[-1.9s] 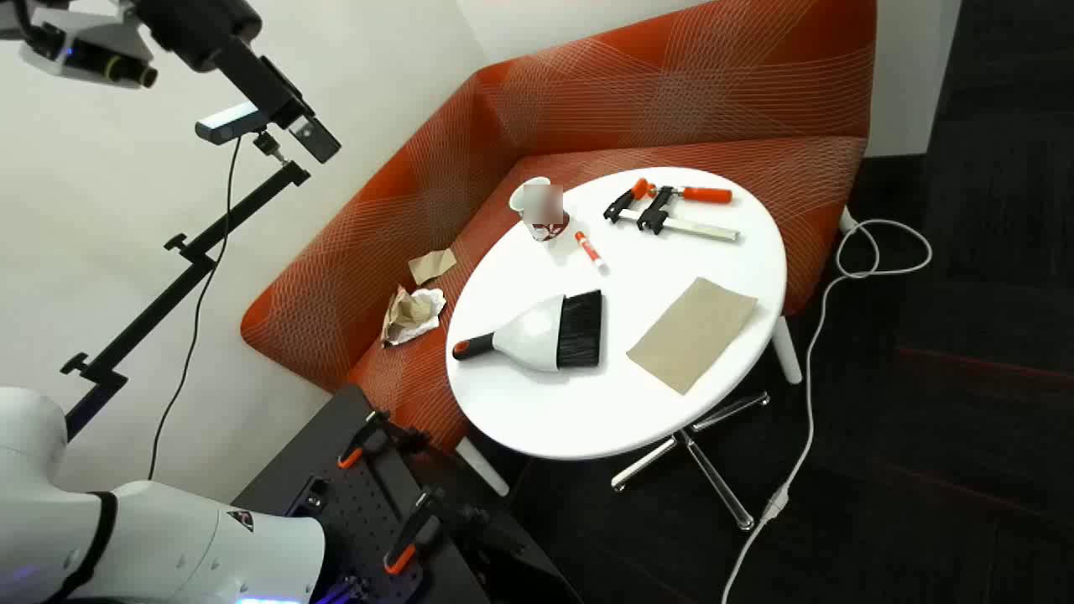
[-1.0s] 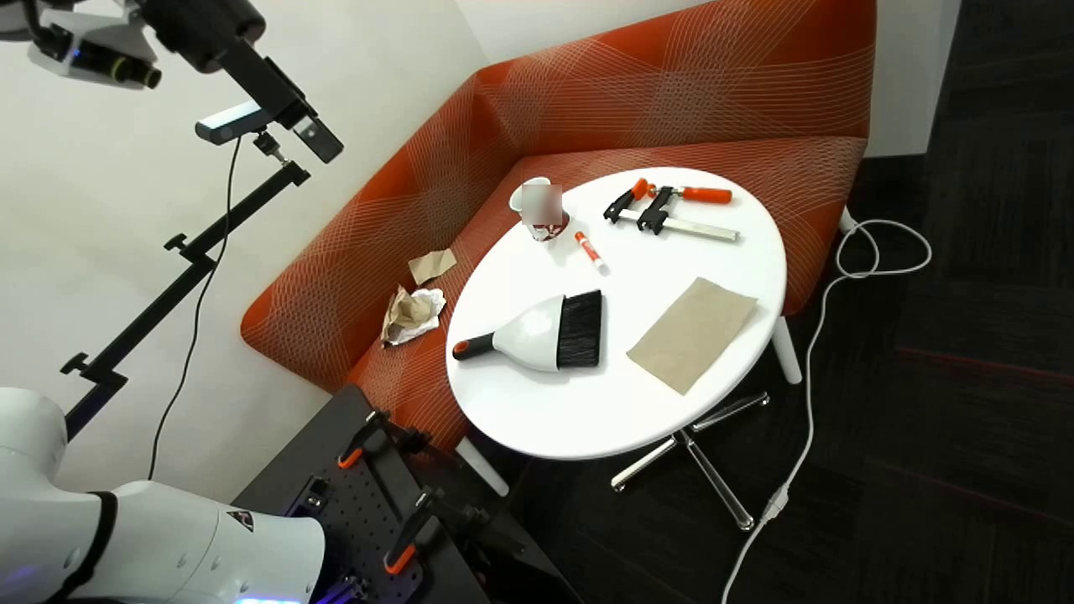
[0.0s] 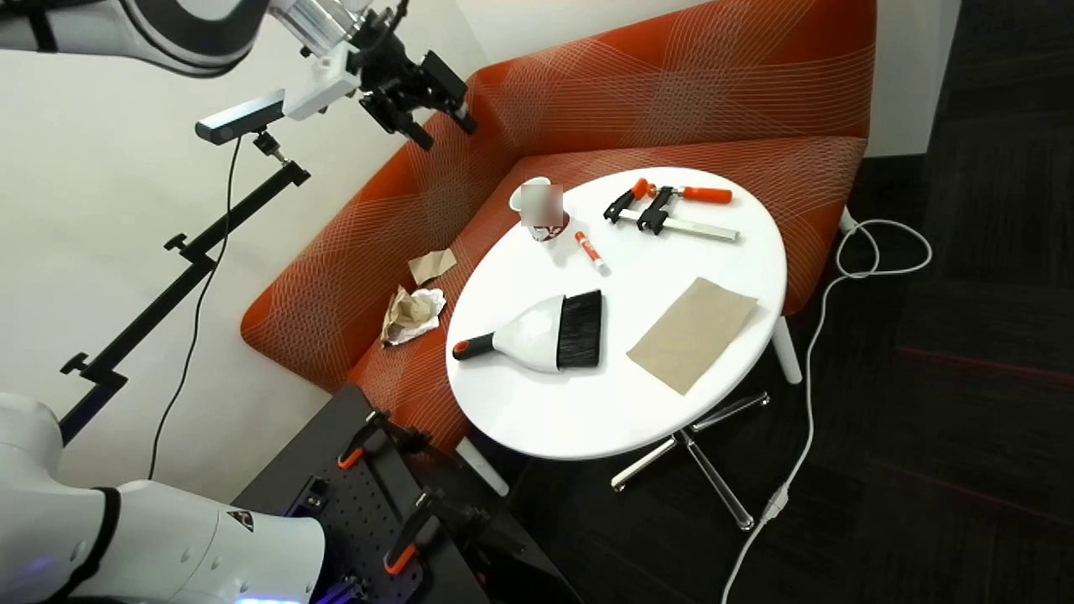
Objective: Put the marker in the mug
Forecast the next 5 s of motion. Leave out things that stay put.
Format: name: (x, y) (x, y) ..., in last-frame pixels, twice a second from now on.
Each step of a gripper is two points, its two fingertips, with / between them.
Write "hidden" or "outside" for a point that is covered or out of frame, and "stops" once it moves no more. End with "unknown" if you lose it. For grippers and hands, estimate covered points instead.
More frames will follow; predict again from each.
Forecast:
gripper: (473, 130)/(433, 145) (483, 129)/(441, 144) (504, 147)/(459, 165) (559, 168)/(511, 190) (583, 193)/(538, 212) (599, 213)/(555, 230) (603, 216)/(559, 236) (607, 236)/(564, 257) (605, 236)/(564, 257) (600, 240)/(573, 255) (593, 241)/(585, 245)

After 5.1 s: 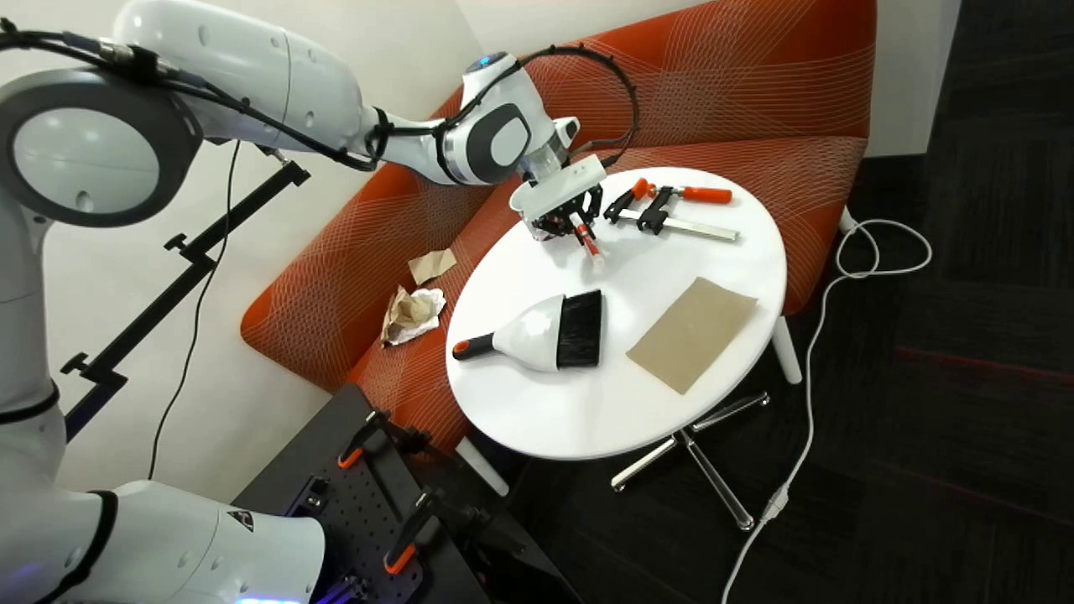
red and white marker: (589, 245) (572, 210) (542, 191) (526, 183) (520, 180) (525, 185) hidden hidden hidden (529, 203) (529, 203)
gripper: (593, 238)/(585, 242) (580, 204)/(571, 210) (548, 184)/(540, 189) (525, 173)/(517, 179) (511, 158)/(503, 165) (511, 163)/(504, 170) (509, 155)/(502, 161) (509, 158)/(502, 164) (517, 170)/(510, 177) (522, 165)/(498, 185) (515, 137)/(484, 169)

